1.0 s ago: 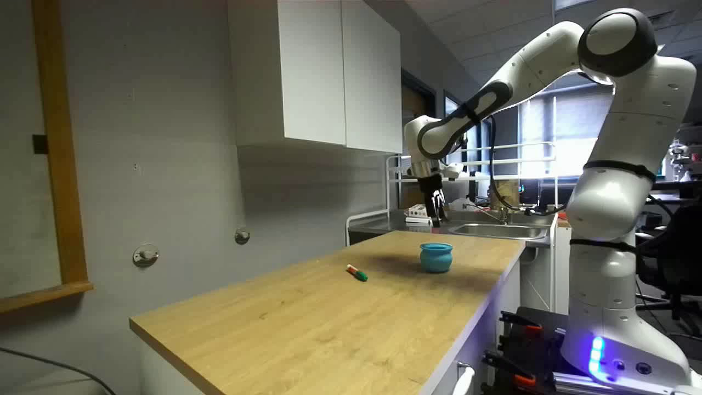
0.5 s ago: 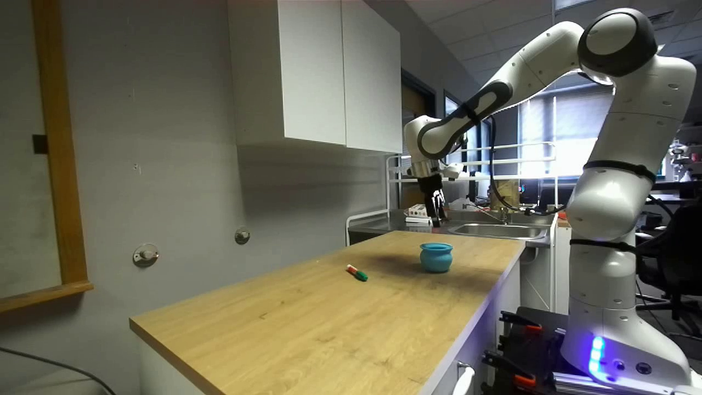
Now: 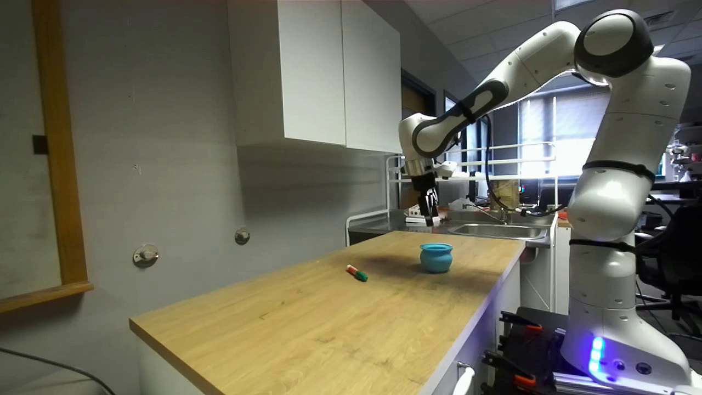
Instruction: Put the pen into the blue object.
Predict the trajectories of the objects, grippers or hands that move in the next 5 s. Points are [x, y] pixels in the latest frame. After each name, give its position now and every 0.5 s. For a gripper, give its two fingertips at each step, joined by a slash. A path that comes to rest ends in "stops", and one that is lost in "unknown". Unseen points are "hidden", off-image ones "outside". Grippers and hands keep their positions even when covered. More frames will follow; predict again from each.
orange pen with green cap: [358, 273] [358, 273] [358, 273] [358, 273] [358, 273] [358, 273] [358, 273] [359, 271] [361, 265] [365, 251] [378, 236]
gripper: [435, 216]/[431, 225] [399, 208]/[392, 218] [374, 216]/[361, 223] [369, 243]/[351, 249] [361, 248]/[340, 254] [366, 257]/[346, 266] [367, 264]/[349, 273] [362, 267]/[354, 270] [357, 263]/[352, 265] [357, 245]/[353, 248] [372, 226]/[367, 228]

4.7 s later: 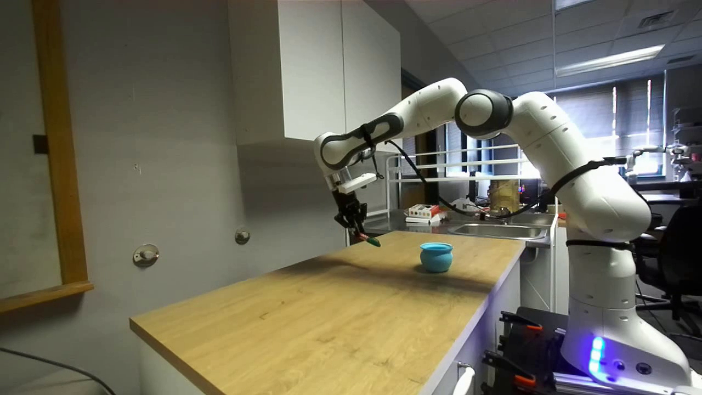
orange pen with green cap: [369, 239] [387, 234] [399, 232] [411, 231] [422, 230] [425, 236] [428, 240] [429, 245] [429, 247] stops
gripper: [362, 233]/[359, 236] [381, 226]/[377, 228] [404, 223]/[399, 225] [413, 212]/[408, 213] [417, 222]/[412, 224] [420, 227]/[415, 229] [422, 232]/[417, 234] [424, 235]/[419, 237] [424, 238]/[419, 240] [429, 238]/[416, 241] [434, 234]/[410, 240]

